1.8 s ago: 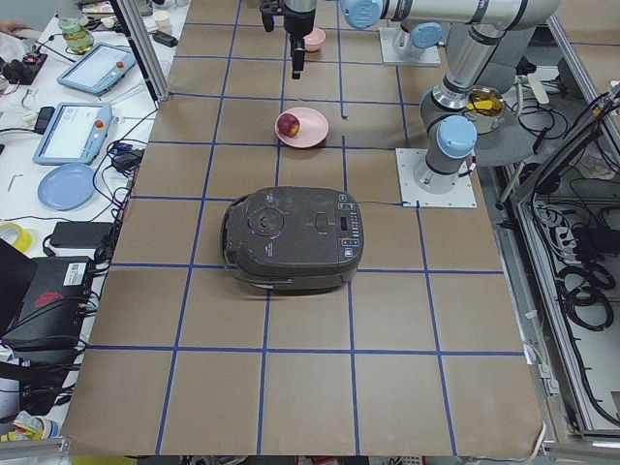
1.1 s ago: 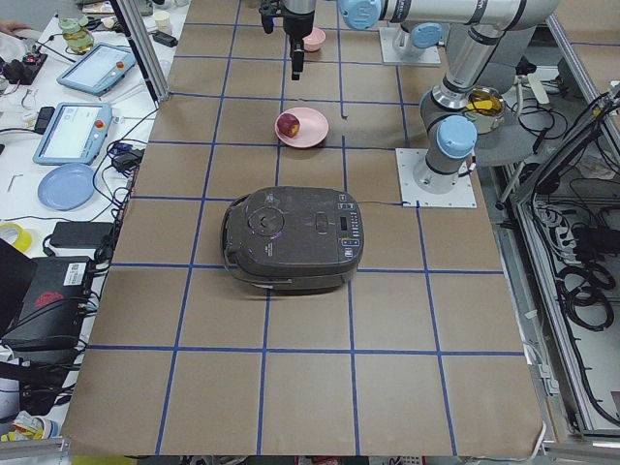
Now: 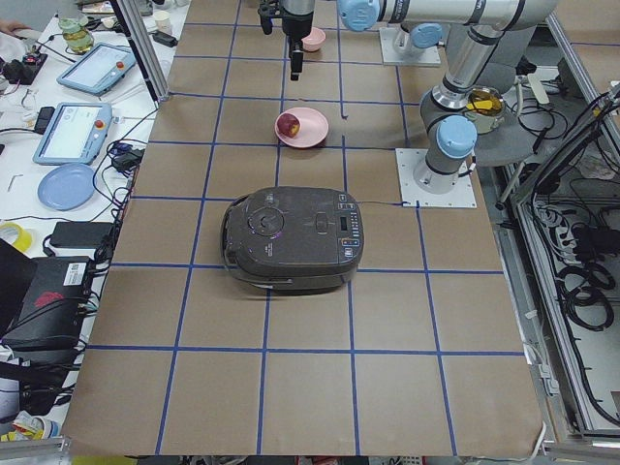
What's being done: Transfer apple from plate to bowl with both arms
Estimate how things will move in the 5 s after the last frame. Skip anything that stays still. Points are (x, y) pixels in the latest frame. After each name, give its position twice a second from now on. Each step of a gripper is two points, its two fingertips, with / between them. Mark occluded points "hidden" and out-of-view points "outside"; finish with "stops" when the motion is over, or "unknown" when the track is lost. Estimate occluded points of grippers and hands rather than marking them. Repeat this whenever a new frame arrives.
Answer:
red apple: (289, 125) (289, 125) (289, 125) (289, 125) (289, 125) (289, 125) (289, 125) (289, 125) (289, 125) (287, 121) (282, 112)
robot's left gripper: (295, 82)/(292, 62) (295, 81)/(292, 61) (295, 82)/(292, 61) (294, 87)/(289, 67) (286, 99)/(274, 82) (285, 108)/(270, 93) (292, 120)/(278, 107) (294, 128)/(280, 116) (296, 139)/(282, 127) (289, 137)/(279, 127) (279, 121)/(271, 109)
robot's right gripper: outside outside outside outside outside (303, 24)/(304, 14) (312, 40)/(312, 32) (314, 39)/(315, 35) (315, 39)/(315, 38) (311, 36)/(311, 35) (305, 36)/(305, 36)

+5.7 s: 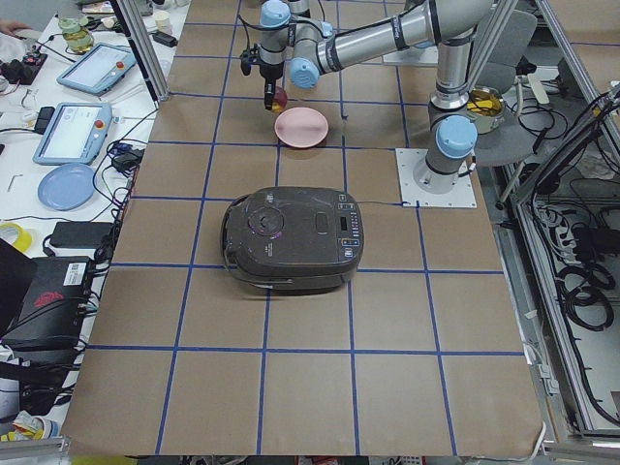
red apple: (276, 100) (279, 90) (282, 80) (287, 69) (301, 56) (303, 59) (305, 62) (305, 64) stops
robot's left gripper: (269, 111)/(270, 98) (264, 101)/(265, 87) (268, 94)/(270, 82) (283, 80)/(284, 68) (295, 67)/(293, 54) (303, 67)/(301, 56) (303, 70)/(302, 58) (301, 72)/(299, 61) (299, 75)/(298, 63) (298, 67)/(297, 51) (293, 69)/(294, 53)
robot's right gripper: (308, 63)/(308, 62) (300, 61)/(300, 58) (287, 29)/(289, 20) outside outside stops

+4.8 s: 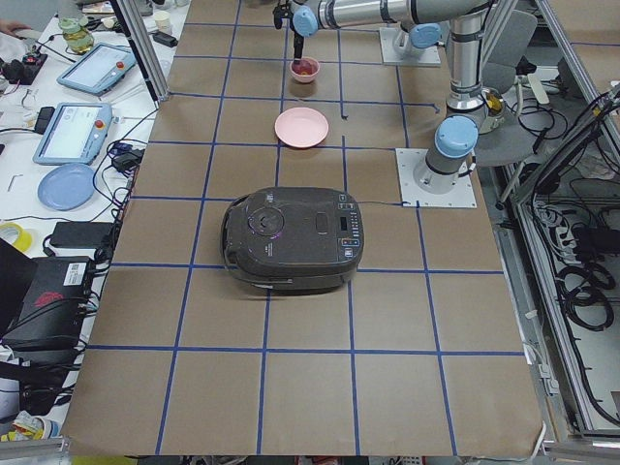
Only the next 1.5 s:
robot's left gripper: (296, 67)/(296, 51) (287, 75)/(288, 59) stops

